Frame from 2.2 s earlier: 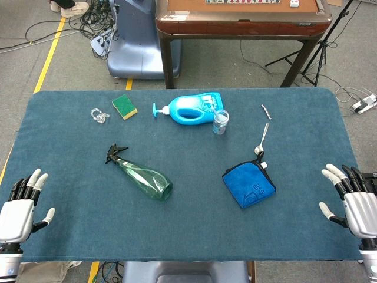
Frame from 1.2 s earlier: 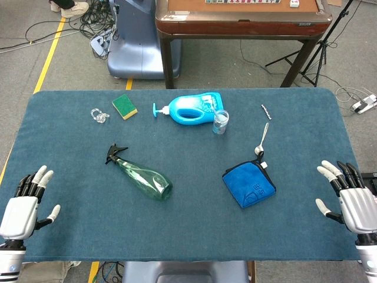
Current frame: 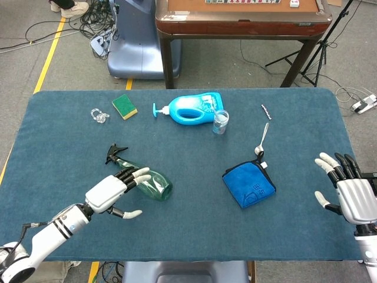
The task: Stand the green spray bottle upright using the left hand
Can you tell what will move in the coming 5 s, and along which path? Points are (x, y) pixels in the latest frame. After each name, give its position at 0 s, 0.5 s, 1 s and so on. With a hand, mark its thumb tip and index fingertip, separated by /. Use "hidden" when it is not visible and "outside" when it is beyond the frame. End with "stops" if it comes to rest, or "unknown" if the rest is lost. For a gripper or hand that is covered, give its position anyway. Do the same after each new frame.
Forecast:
green spray bottle: (143, 176) (143, 176) (143, 176) (140, 173) (123, 173) (115, 175) (114, 176) (115, 176) (127, 180) (135, 185) (135, 186)
left hand: (141, 212)/(150, 177) (158, 208)/(167, 178) (164, 207)/(170, 182) (155, 217)/(159, 194) (127, 226)/(128, 203) (118, 219)/(117, 196) (123, 192)/(117, 167) (129, 175)/(117, 156) (142, 176)/(129, 158) (149, 191)/(145, 162) (151, 216)/(149, 188)

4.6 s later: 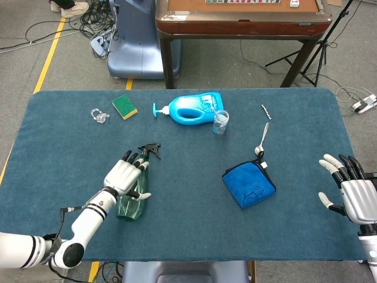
green spray bottle: (136, 186) (135, 186) (118, 181) (103, 179) (100, 180) (100, 180) (100, 180) (101, 182) (98, 179) (111, 171) (132, 160)
left hand: (150, 194)/(148, 163) (151, 221)/(150, 194) (132, 227)/(128, 202) (123, 215)/(119, 192) (120, 198)/(124, 170) (122, 189)/(120, 160) (123, 183)/(115, 159) (124, 183)/(117, 162) (117, 182)/(115, 160) (125, 173)/(119, 151) (139, 161)/(129, 140)

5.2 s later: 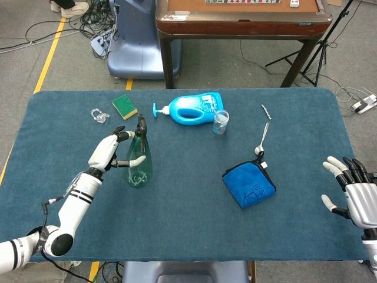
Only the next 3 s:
green spray bottle: (140, 157) (139, 152) (136, 149) stops
left hand: (145, 157)/(134, 136) (144, 156)/(135, 134) (140, 154)/(130, 133) (134, 149)/(131, 130) (129, 149)/(127, 126) (114, 154)/(109, 127) (92, 169)/(84, 140)

